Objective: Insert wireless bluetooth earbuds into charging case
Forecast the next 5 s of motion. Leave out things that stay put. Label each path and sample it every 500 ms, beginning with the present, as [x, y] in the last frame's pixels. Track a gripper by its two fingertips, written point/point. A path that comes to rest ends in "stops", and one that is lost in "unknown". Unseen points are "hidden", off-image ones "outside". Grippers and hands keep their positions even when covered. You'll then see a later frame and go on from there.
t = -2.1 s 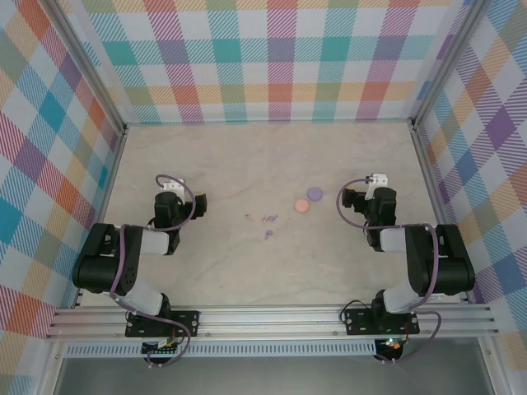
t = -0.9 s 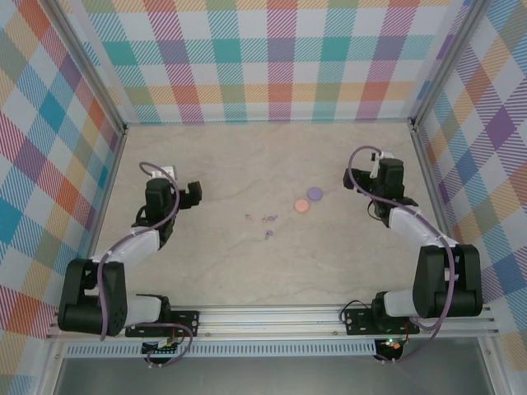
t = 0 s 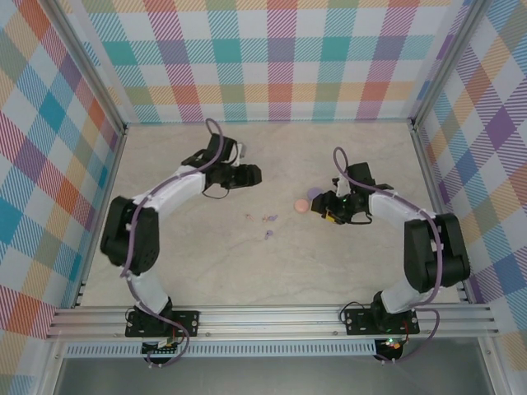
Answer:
pink charging case: [301, 206] [301, 206] [301, 205] [297, 203] [295, 203] [294, 203] [293, 203] [293, 203] [295, 202] [296, 186] [296, 168]
robot's left gripper: [244, 180]/[259, 179] [284, 184]/[292, 184] [291, 195]/[299, 194] [289, 202]/[297, 201] [285, 200]/[294, 199] [283, 198]/[291, 196] [286, 201]/[293, 199] [289, 202]/[294, 201] [290, 200]/[294, 199] [285, 175]/[288, 174] [287, 160]/[290, 160]
robot's right gripper: [315, 210]/[325, 215] [311, 211]/[316, 214] [310, 210]/[313, 212] [306, 202]/[308, 203] [307, 200]/[311, 202] [302, 199]/[306, 202] [301, 202]/[304, 205] [301, 202]/[303, 204] [302, 199]/[306, 202] [311, 171]/[318, 176] [306, 163]/[312, 167]

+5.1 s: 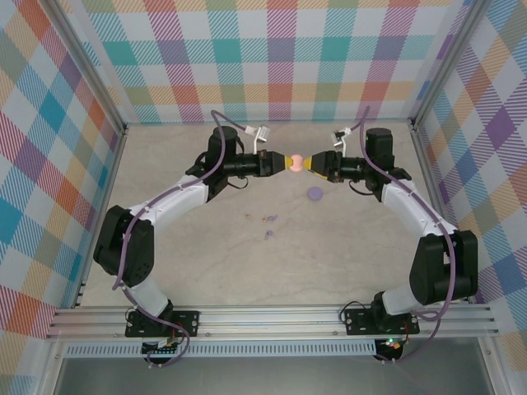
pink charging case: [296, 163] [297, 164] [298, 164] [298, 166] [290, 165] [285, 162] [286, 161] stops
robot's left gripper: [290, 162]/[292, 162] [294, 165]/[297, 165] [296, 165]/[299, 166] [296, 168]/[298, 169] [285, 162]/[287, 164] [280, 161]/[282, 164] [282, 161]/[283, 165] [284, 164]/[286, 167] [287, 162]/[289, 164] stops
robot's right gripper: [304, 163]/[310, 166] [302, 164]/[304, 166] [300, 162]/[302, 162] [299, 165]/[302, 166] [305, 162]/[313, 162] [299, 168]/[305, 166] [295, 163]/[301, 160] [291, 163]/[294, 161] stops

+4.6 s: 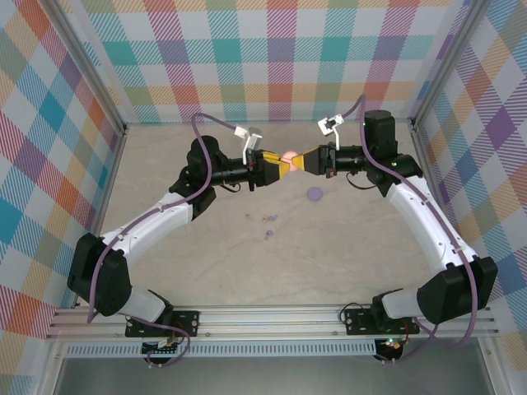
pink charging case: [290, 160] [290, 161] [292, 166] [295, 171] [292, 174] [281, 174] [271, 174] [267, 176] stops
robot's left gripper: [288, 161]/[290, 166] [289, 162]/[291, 166] [289, 163]/[291, 166] [293, 173]/[294, 178] [290, 176]/[292, 180] [274, 173]/[276, 178] [265, 176]/[267, 181] [261, 179]/[262, 184] stops
robot's right gripper: [295, 160]/[297, 158] [294, 160]/[296, 159] [293, 161]/[297, 158] [291, 162]/[297, 159] [301, 156]/[314, 151] [315, 169]/[331, 170] [294, 197]/[307, 199] [271, 204]/[278, 205] [251, 212]/[258, 211] [247, 215]/[256, 211] [247, 216]/[255, 213]

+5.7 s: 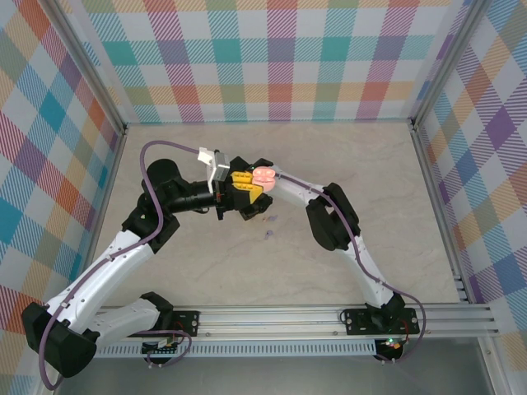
pink charging case: [263, 179] [263, 179] [264, 177] [266, 176] [268, 177] [270, 174] [272, 172] stops
robot's left gripper: [258, 180]/[260, 186] [258, 180]/[260, 185] [259, 178]/[261, 182] [261, 177]/[263, 181] [263, 178]/[265, 182] [267, 176]/[269, 180] [268, 173]/[270, 177] stops
robot's right gripper: [252, 214]/[256, 212] [259, 211]/[263, 210] [279, 190]/[282, 191] [295, 160]/[298, 161] [301, 148]/[304, 148] [285, 153]/[288, 152] [274, 155]/[278, 153] [272, 155]/[276, 153] stops

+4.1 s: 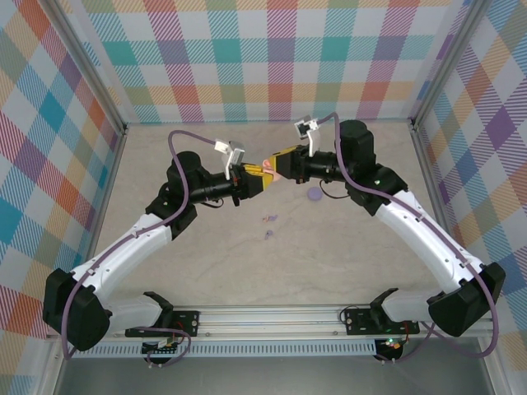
robot's right gripper: [272, 156]/[276, 154] [271, 158]/[275, 156] [271, 159]/[275, 157] [270, 165]/[275, 161] [268, 163]/[277, 157] [279, 157]/[290, 152] [287, 159]/[292, 157] [280, 166]/[284, 164] [276, 167]/[280, 165] [275, 166]/[281, 163] [306, 158]/[314, 158]

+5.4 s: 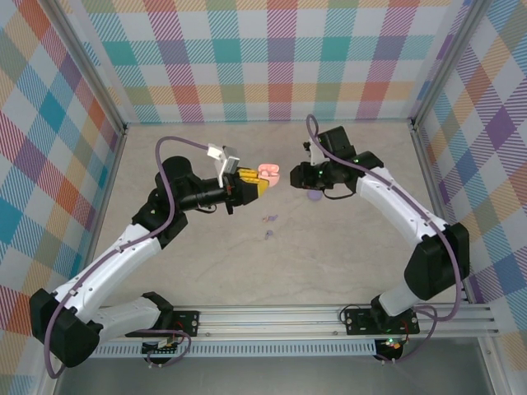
pink earbud: [265, 219] [265, 219] hidden hidden hidden [258, 214] [257, 212] hidden hidden hidden [259, 212]
robot's right gripper: [295, 179]/[302, 180] [278, 205]/[285, 206] [264, 217]/[271, 217] [264, 221]/[271, 221] [261, 221]/[268, 221] [255, 211]/[262, 211] [254, 209]/[262, 209] [252, 213]/[257, 212] [255, 215]/[257, 215] [258, 213]/[260, 213] [261, 210]/[264, 209]

